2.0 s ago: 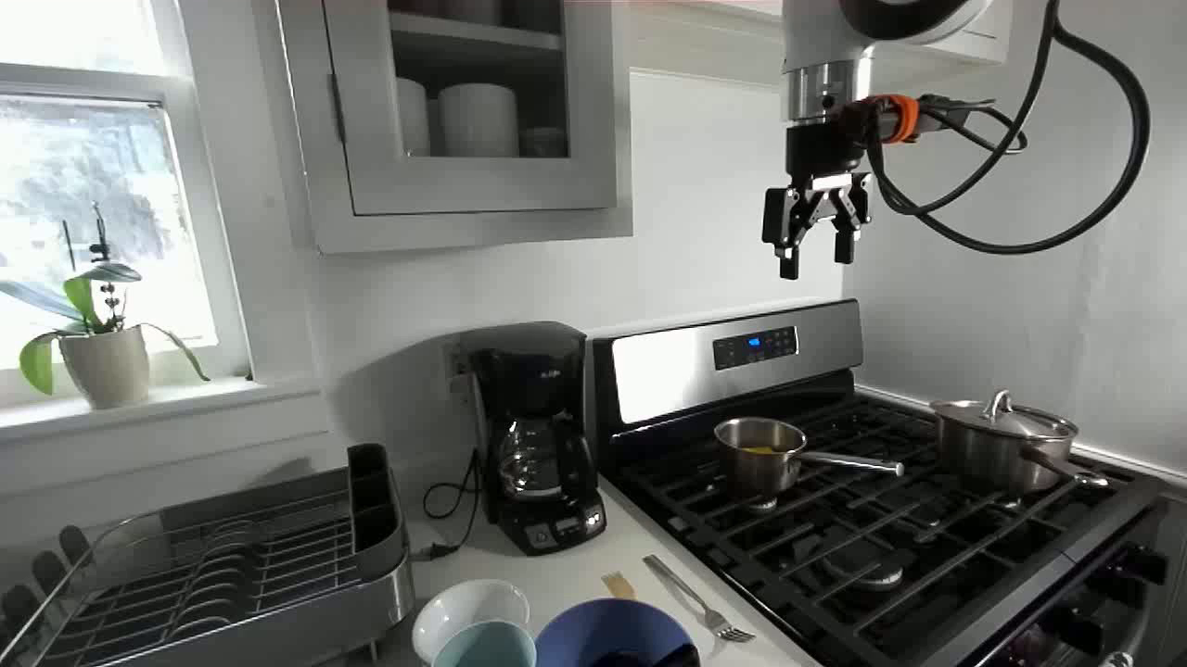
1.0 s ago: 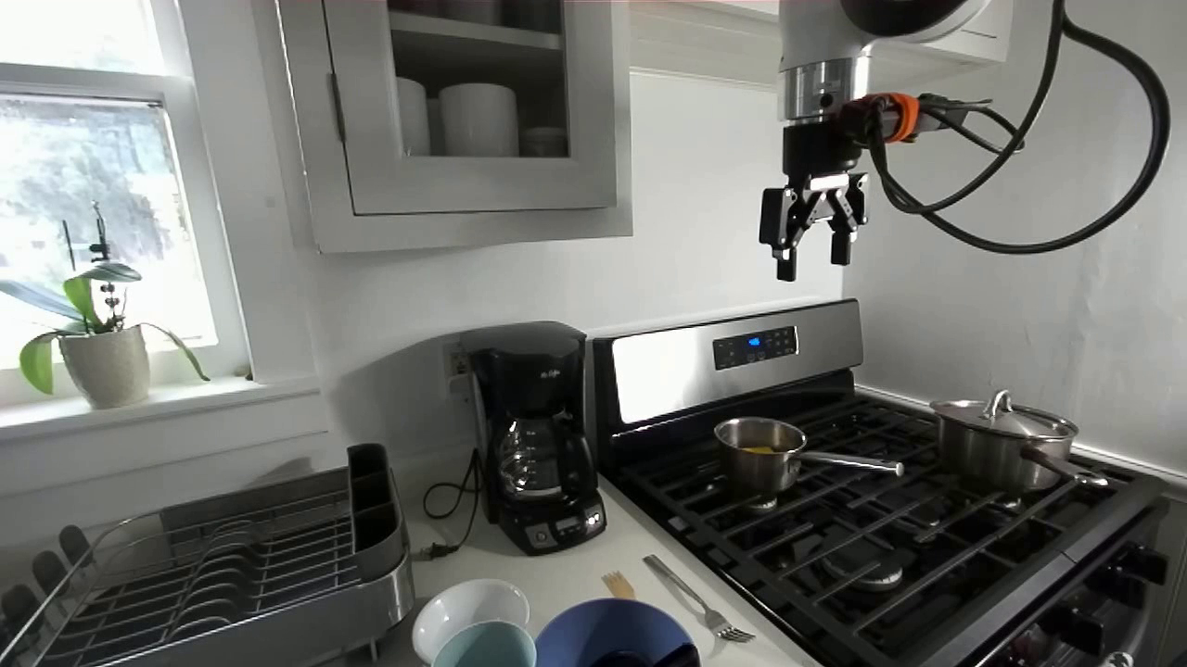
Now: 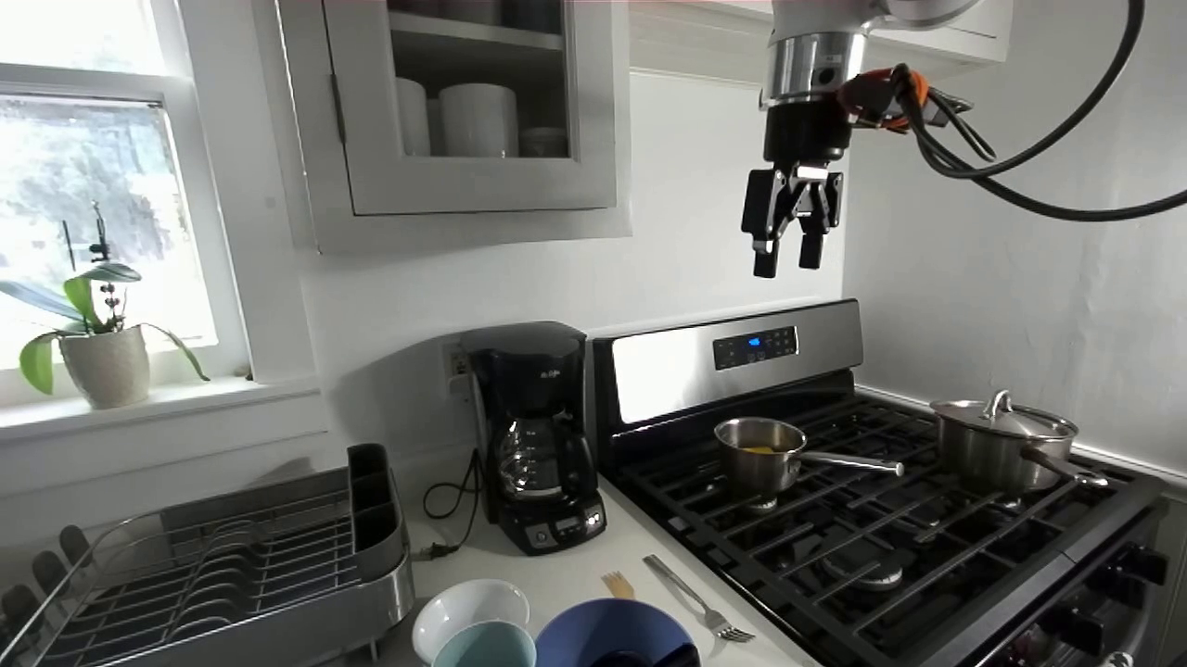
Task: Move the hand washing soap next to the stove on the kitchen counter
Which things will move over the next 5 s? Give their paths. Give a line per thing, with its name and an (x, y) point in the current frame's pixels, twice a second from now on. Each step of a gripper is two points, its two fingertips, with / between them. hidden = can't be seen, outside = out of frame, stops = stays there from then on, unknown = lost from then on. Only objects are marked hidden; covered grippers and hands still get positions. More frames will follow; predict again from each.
gripper: (808, 267)/(766, 275) (801, 266)/(760, 276) (728, 250)/(702, 271) (630, 276)/(626, 309) (588, 341)/(605, 390) (543, 342)/(567, 392) (494, 456)/(539, 515) (423, 524)/(469, 594) (342, 575)/(382, 656) (353, 589)/outside (368, 640)/outside

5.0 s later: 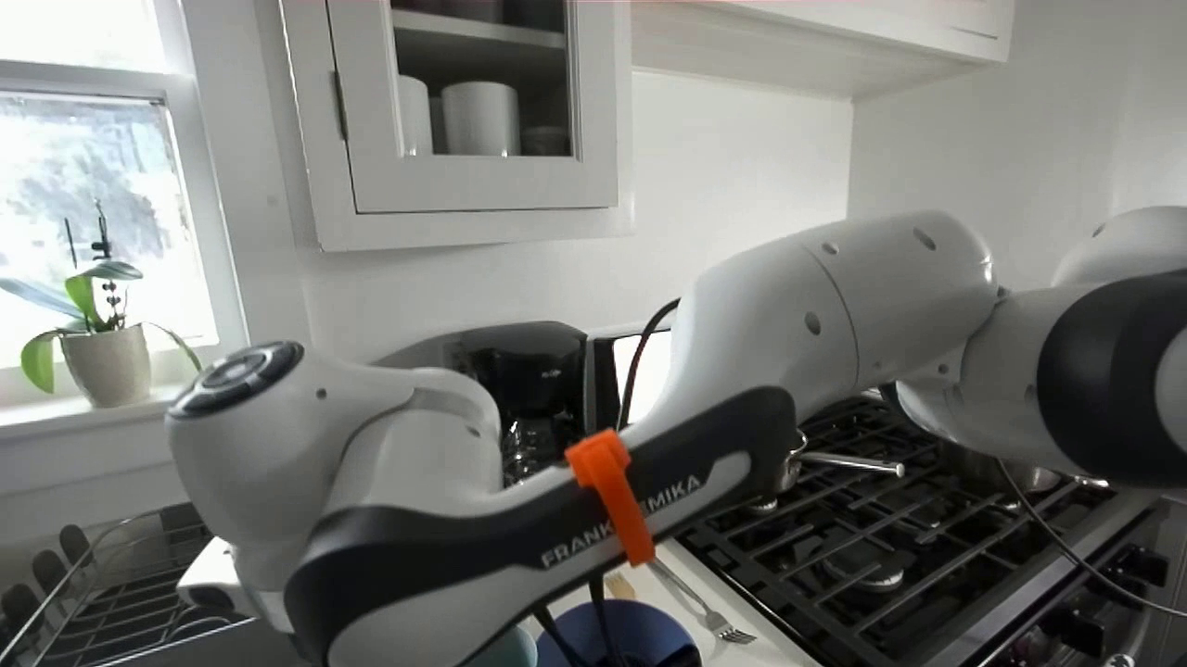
green hand soap pump bottle: hidden hidden hidden hidden hidden hidden (267, 598) (304, 516) (328, 500) (410, 520) (449, 521)
gripper: (368, 640)/outside outside outside outside outside (322, 664)/outside (283, 573)/(282, 635) (327, 495)/(309, 549) (351, 482)/(315, 533) (416, 506)/(377, 558) (475, 498)/(431, 547)

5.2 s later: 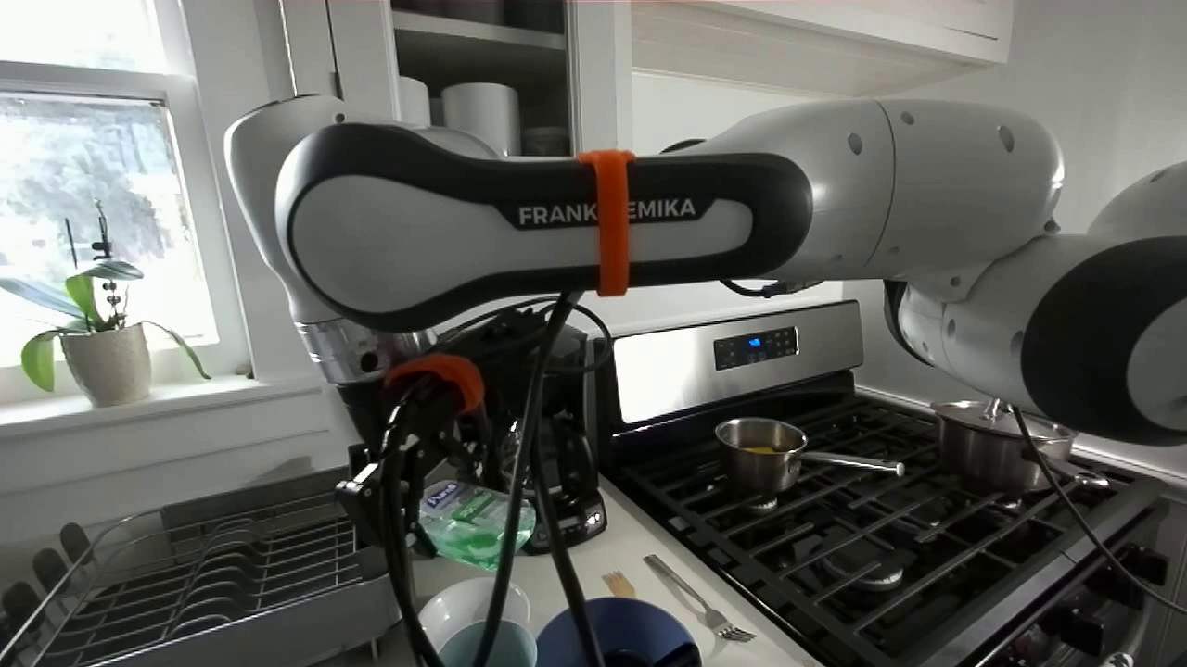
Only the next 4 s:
green hand soap pump bottle: (460, 519) (509, 489) (540, 500) (570, 513) (598, 529) (617, 562) (629, 582) stops
gripper: (476, 498)/(431, 546) (522, 471)/(478, 508) (578, 474)/(539, 504) (601, 510)/(568, 547) (611, 515)/(584, 554) (618, 518)/(589, 567) (614, 504)/(579, 559) (585, 487)/(540, 536) (540, 502)/(497, 563)

